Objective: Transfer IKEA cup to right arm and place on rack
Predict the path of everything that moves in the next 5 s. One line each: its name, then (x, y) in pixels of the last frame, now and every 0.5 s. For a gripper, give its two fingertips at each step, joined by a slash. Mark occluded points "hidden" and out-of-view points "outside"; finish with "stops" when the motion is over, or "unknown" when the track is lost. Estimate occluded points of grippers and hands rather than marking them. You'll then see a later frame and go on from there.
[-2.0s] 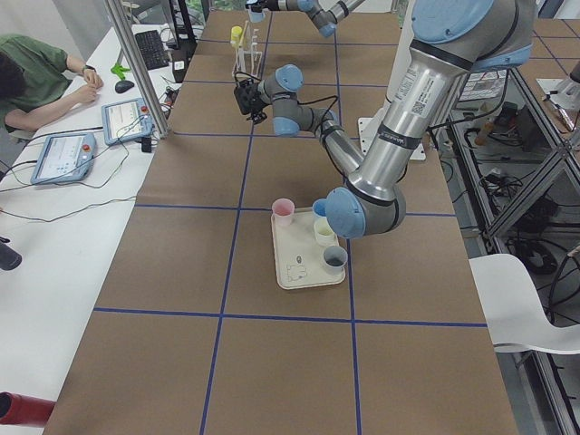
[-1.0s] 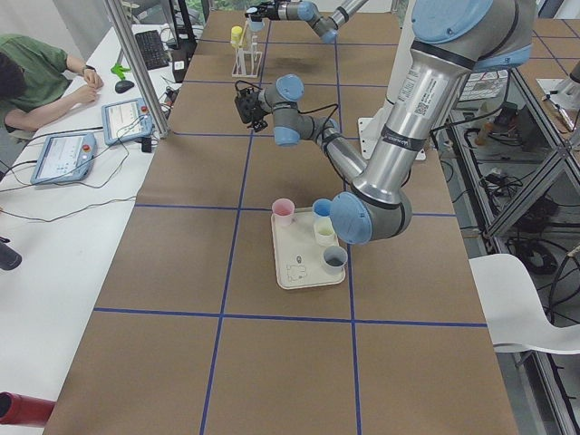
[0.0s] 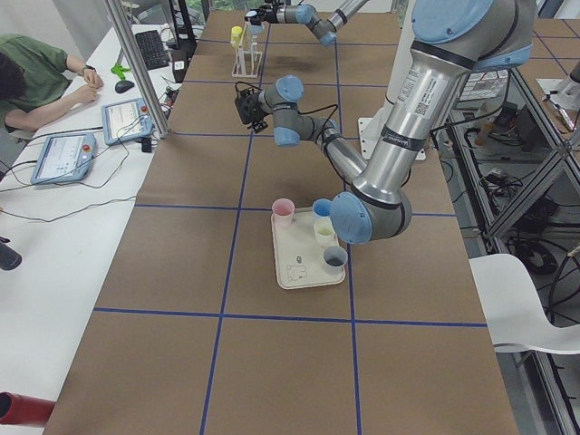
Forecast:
light blue cup: (256, 26) (256, 30) (257, 35) stops
robot's left gripper: (249, 127)/(240, 105) (249, 127)/(240, 105) (248, 126)/(240, 103) (234, 137)/(226, 113) (243, 168)/(239, 145) (266, 206)/(265, 185) (282, 217)/(281, 197) (285, 226)/(284, 206) (287, 227)/(287, 212) (289, 220)/(289, 215) (283, 210)/(283, 209)
robot's right gripper: (246, 19)/(251, 13) (246, 21)/(253, 12) (245, 19)/(252, 10) (246, 21)/(252, 17) (252, 27)/(257, 27) (256, 36)/(261, 41) (258, 41)/(263, 46) stops

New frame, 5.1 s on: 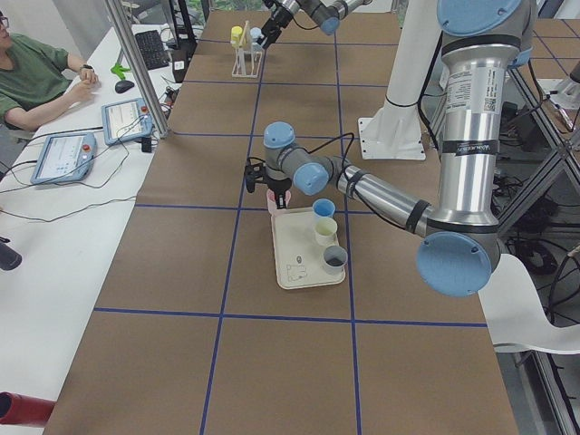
pink cup: (278, 201) (265, 167) (252, 133) (239, 99) (245, 86) (253, 76) (257, 72) (259, 70) (261, 69) stops
robot's left gripper: (279, 208)/(279, 207) (251, 172)/(251, 172) (241, 132)/(241, 131) (245, 106)/(245, 105) (251, 93)/(251, 92) (263, 79)/(263, 78) (264, 77)/(264, 77) (266, 75)/(266, 75) (268, 74)/(268, 74) stops
robot's right gripper: (259, 45)/(264, 50) (257, 43)/(263, 49) (253, 39)/(261, 50) (255, 40)/(264, 55) (259, 49)/(269, 66) (254, 53)/(263, 70) (253, 55)/(263, 72) stops

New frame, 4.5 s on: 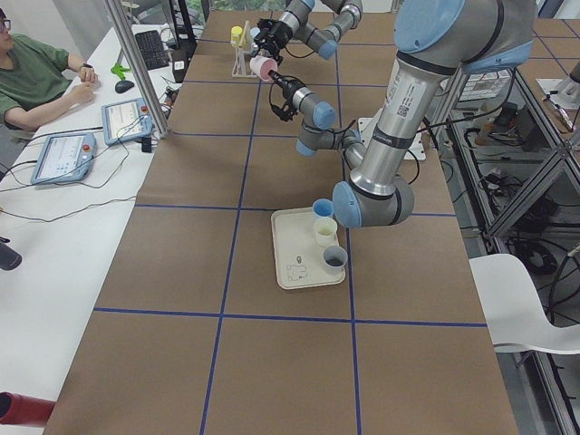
pink cup: (264, 68) (263, 67) (263, 66) (249, 51) (230, 33) (220, 22) (214, 17) (217, 21) (224, 26) (230, 30) (234, 33)
robot's left gripper: (271, 73)/(270, 72) (271, 71)/(271, 71) (276, 75)/(268, 67) (279, 79)/(268, 65) (273, 83)/(264, 64) (260, 94)/(253, 70) (258, 105)/(253, 82) (258, 107)/(254, 84) stops
robot's right gripper: (253, 57)/(263, 74) (253, 58)/(262, 74) (252, 61)/(260, 73) (240, 49)/(246, 61) (220, 26)/(226, 35) (207, 10)/(213, 12) (205, 15)/(212, 10) (209, 22)/(216, 14) (217, 28)/(223, 19) (222, 34)/(228, 26) (227, 33)/(233, 24)

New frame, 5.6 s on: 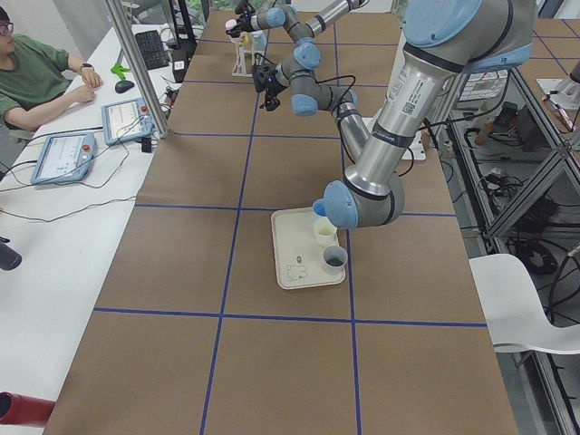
robot's left gripper: (261, 107)/(256, 84) (261, 107)/(256, 85) (261, 107)/(256, 84) (261, 106)/(256, 83) (255, 104)/(250, 81) (252, 116)/(248, 94) (268, 163)/(268, 143) (289, 223)/(293, 201) (305, 266)/(307, 241) (319, 280)/(321, 254) (324, 280)/(325, 254)
robot's right gripper: (228, 33)/(233, 25) (228, 35)/(234, 26) (229, 35)/(235, 25) (228, 35)/(236, 24) (223, 23)/(230, 16) (229, 21)/(236, 21) (235, 22)/(243, 29) (242, 34)/(250, 42) (245, 40)/(253, 48) stops

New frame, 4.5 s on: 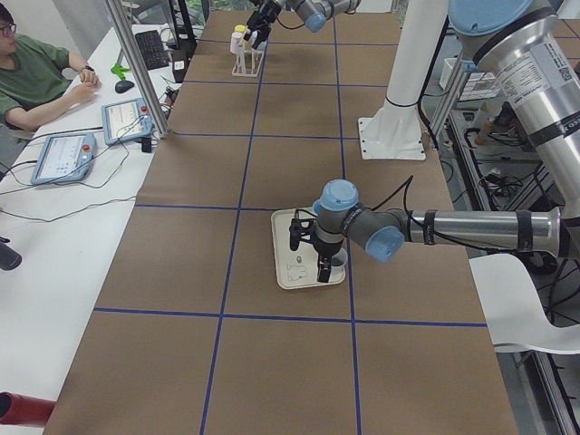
grey cup: (334, 259) (334, 259) (334, 259) (334, 259) (334, 259) (334, 259) (329, 256) (324, 253) hidden hidden hidden
robot's left gripper: (320, 280)/(321, 254) (325, 279)/(326, 254) (329, 275)/(330, 250) (325, 276)/(326, 252) (327, 277)/(328, 256) (329, 275)/(329, 261) (329, 266)/(329, 265) (317, 259)/(317, 259) (264, 230)/(264, 230) (230, 177)/(230, 177) (241, 132)/(241, 131)
robot's right gripper: (246, 41)/(254, 49) (246, 42)/(254, 50) (246, 43)/(254, 50) (246, 43)/(254, 51) (247, 46)/(255, 53) (248, 47)/(255, 54) (247, 49)/(255, 55) (246, 49)/(254, 56) (247, 49)/(254, 56) (247, 49)/(255, 57) (251, 50)/(259, 59)

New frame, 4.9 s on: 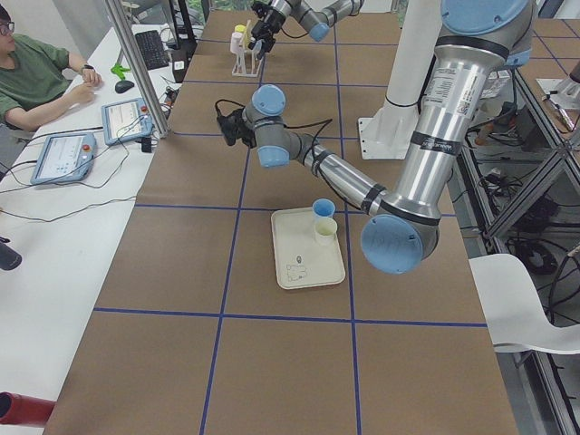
grey cup: hidden hidden (246, 80) (245, 80) (247, 79) (254, 78) (258, 77) (261, 76) (264, 74) (261, 73) (257, 66)
robot's left gripper: (239, 136)/(239, 136) (252, 105)/(252, 104) (256, 90)/(256, 90) (252, 93)/(251, 93) (255, 89)/(255, 89) (263, 87)/(262, 87) (267, 85)/(267, 84) (271, 80)/(271, 80) (272, 83)/(271, 83) (274, 84)/(271, 79) (276, 88)/(267, 72)
robot's right gripper: (250, 49)/(258, 59) (254, 47)/(261, 60) (258, 61)/(264, 75) (256, 64)/(261, 81) (255, 62)/(261, 80) (255, 63)/(261, 81) (255, 65)/(262, 83) (255, 66)/(261, 84) (255, 67)/(260, 84) (254, 69)/(259, 82) (244, 60)/(248, 73)

